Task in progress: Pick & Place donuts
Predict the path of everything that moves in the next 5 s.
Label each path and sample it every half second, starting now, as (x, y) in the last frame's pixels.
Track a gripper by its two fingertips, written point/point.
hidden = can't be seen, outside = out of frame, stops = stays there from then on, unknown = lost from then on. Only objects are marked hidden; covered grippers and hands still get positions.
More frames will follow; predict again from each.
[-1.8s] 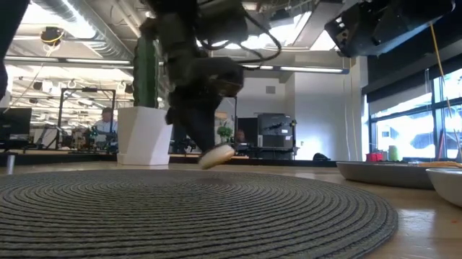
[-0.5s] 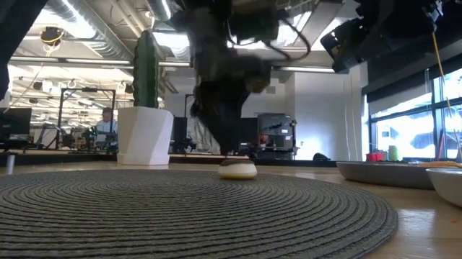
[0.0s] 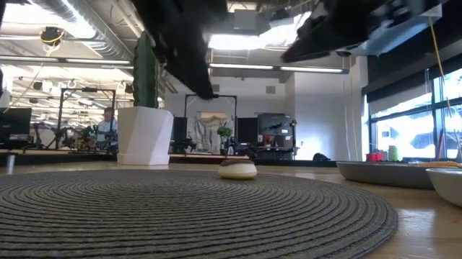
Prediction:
chocolate-topped donut: (238, 169) (238, 169) (238, 169) (239, 169) (278, 161) (341, 147) (405, 134) (407, 144) (410, 153) stops
robot's left gripper: (205, 101)/(209, 102) (217, 63)/(218, 57) (213, 68)/(213, 62) (213, 68)/(213, 63) (213, 68)/(213, 63) (213, 69)/(213, 63) (214, 68)/(215, 62) stops
robot's right gripper: (298, 53)/(287, 59) (246, 124)/(242, 124) (237, 157)/(235, 155) (240, 166)/(239, 165) (243, 157)/(243, 157) (317, 116)/(317, 116) (400, 127)/(400, 127) (410, 145)/(410, 145) (405, 144)/(404, 145) (406, 144)/(403, 145) (380, 121)/(377, 123)

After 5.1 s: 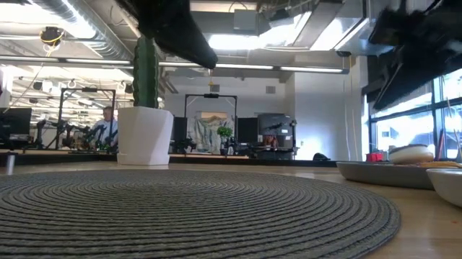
robot's left gripper: (214, 66)/(215, 63) (184, 42)/(182, 34) (143, 73)/(142, 66) (130, 50)/(126, 42) (125, 47)/(120, 39) (127, 56)/(122, 48) (127, 57)/(123, 49) (127, 64)/(123, 57) stops
robot's right gripper: (381, 107)/(376, 111) (397, 59)/(385, 70) (404, 53)/(392, 63) (391, 53)/(383, 60) (380, 76)/(375, 81) (390, 63)/(380, 69) (381, 53)/(370, 59) (371, 60)/(363, 65) stops

